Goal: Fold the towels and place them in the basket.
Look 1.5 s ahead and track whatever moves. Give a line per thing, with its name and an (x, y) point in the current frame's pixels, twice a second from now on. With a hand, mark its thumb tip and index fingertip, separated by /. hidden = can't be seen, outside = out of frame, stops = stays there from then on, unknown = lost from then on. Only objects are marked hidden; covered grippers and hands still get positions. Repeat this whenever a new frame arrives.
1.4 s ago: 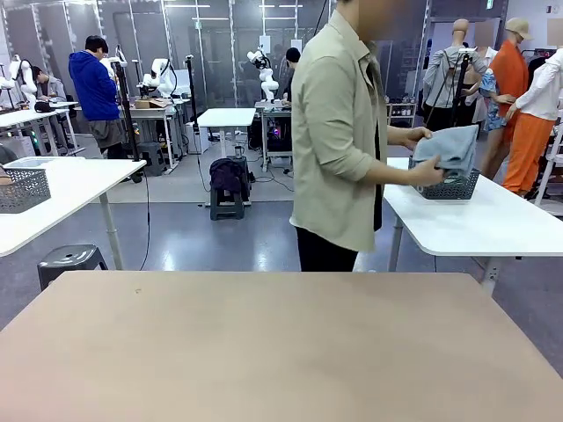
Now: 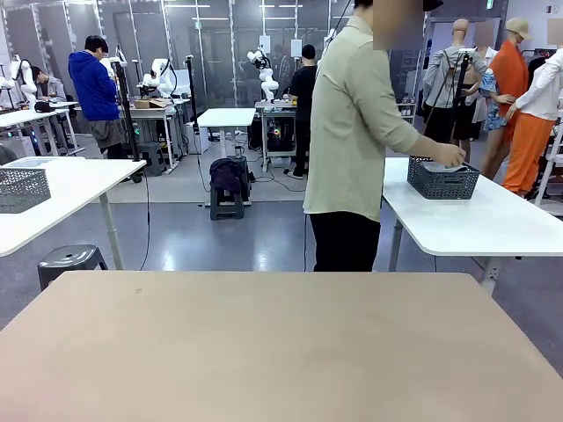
hand on the right: (464, 155)/(461, 164) (415, 204)/(410, 214) (390, 222)/(382, 232) (371, 233)/(360, 241)

